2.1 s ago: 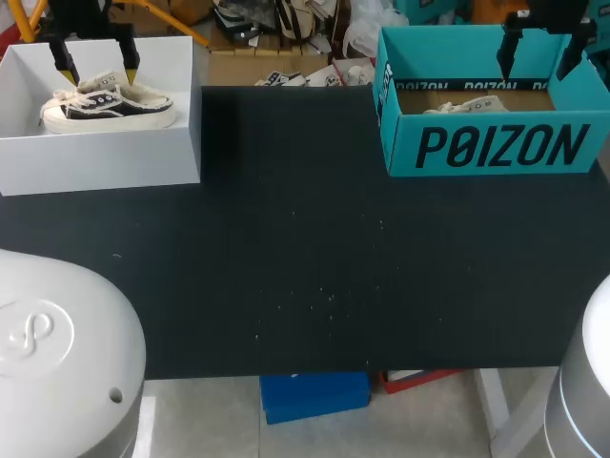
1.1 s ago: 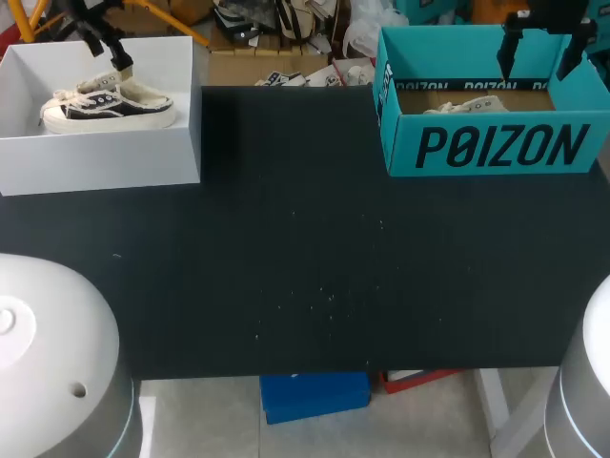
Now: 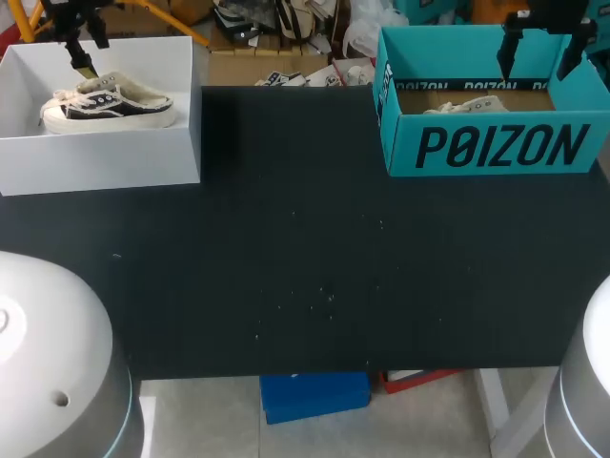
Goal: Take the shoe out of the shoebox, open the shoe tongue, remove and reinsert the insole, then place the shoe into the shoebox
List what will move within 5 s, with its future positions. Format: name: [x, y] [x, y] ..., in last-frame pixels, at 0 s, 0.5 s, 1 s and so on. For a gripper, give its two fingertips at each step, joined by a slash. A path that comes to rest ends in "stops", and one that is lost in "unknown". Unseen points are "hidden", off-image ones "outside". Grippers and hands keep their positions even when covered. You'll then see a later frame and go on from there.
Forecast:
black and white canvas shoe: [109, 106] [109, 106] [109, 106] [109, 106] [109, 106] [108, 107] [108, 109] [106, 106] [102, 66] [118, 9] [153, 15]
robot's left gripper: [104, 51]/[94, 78] [107, 73]/[99, 100] [108, 79]/[101, 104] [111, 90]/[104, 112] [108, 101]/[101, 122] [109, 112]/[103, 128] [107, 122]/[106, 127] [104, 116]/[104, 117] [101, 72]/[101, 73] [117, 10]/[117, 10] outside

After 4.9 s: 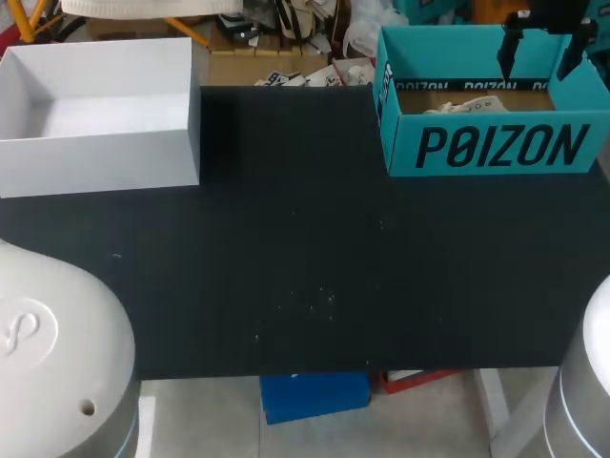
black and white canvas shoe: [149, 0] [172, 73] [170, 73] [191, 112] [218, 154] [246, 181] [262, 207] [271, 223] stops
robot's left gripper: outside [169, 70]/[169, 71] [168, 75]/[168, 77] [184, 102]/[184, 104] [216, 154]/[216, 156] [245, 184]/[245, 186] [263, 213]/[263, 214] [272, 230]/[272, 231] [282, 204]/[279, 230] [247, 170]/[244, 215] [224, 166]/[220, 208]

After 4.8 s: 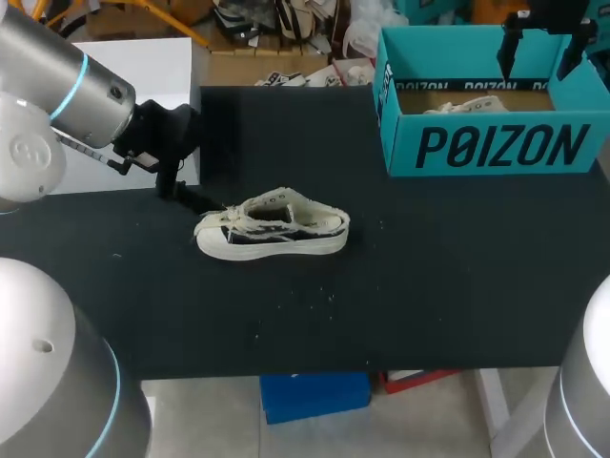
robot's left gripper: [232, 164]/[226, 208] [213, 175]/[208, 217] [200, 188]/[196, 228] stops
robot's right gripper: [506, 79]/[555, 79] [506, 79]/[555, 79] [506, 79]/[555, 79] [498, 78]/[545, 75] [491, 99]/[529, 78] [472, 117]/[489, 88] [458, 130]/[451, 95] [395, 185]/[390, 143] [383, 191]/[377, 147] [359, 220]/[354, 175] [351, 233]/[349, 192]

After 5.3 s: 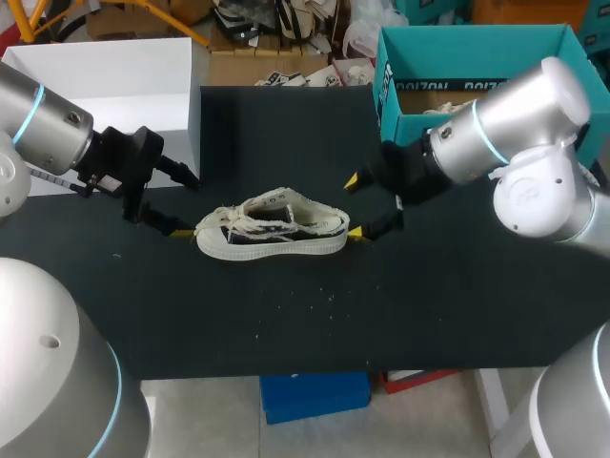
robot's left gripper: [199, 189]/[194, 228] [199, 189]/[194, 228] [199, 189]/[194, 228] [199, 189]/[194, 228] [199, 189]/[194, 228] [199, 189]/[194, 228] [199, 189]/[194, 228] [199, 189]/[194, 228] [205, 177]/[212, 212] [214, 179]/[225, 211] [221, 184]/[250, 200]
robot's right gripper: [349, 235]/[346, 196] [341, 238]/[339, 200] [330, 241]/[328, 204] [322, 247]/[321, 210] [319, 248]/[318, 213] [315, 252]/[315, 216] [317, 252]/[317, 217] stops

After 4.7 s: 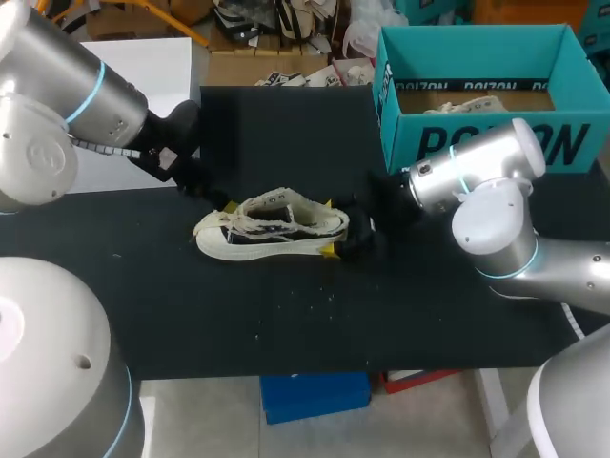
robot's left gripper: [217, 184]/[235, 209] [216, 187]/[252, 197] [235, 189]/[281, 191] [249, 188]/[297, 197] [254, 195]/[299, 211] [249, 205]/[292, 220] [258, 209]/[284, 220] [274, 212]/[275, 212] [270, 199]/[271, 200] [256, 193]/[257, 193] [237, 201]/[238, 201]

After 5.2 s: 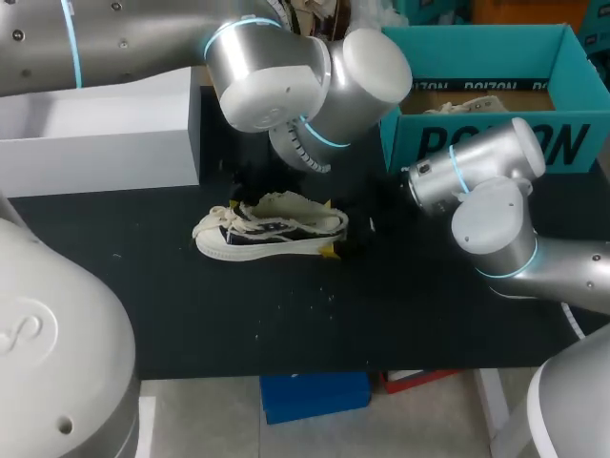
robot's left gripper: [231, 204]/[232, 204] [201, 202]/[231, 210] [179, 206]/[223, 215] [168, 215]/[212, 223] [160, 220]/[205, 227] [185, 188]/[226, 198] [246, 173]/[251, 175] [262, 172]/[262, 172] [266, 172]/[266, 172] [274, 187]/[274, 187] [281, 198]/[281, 198]

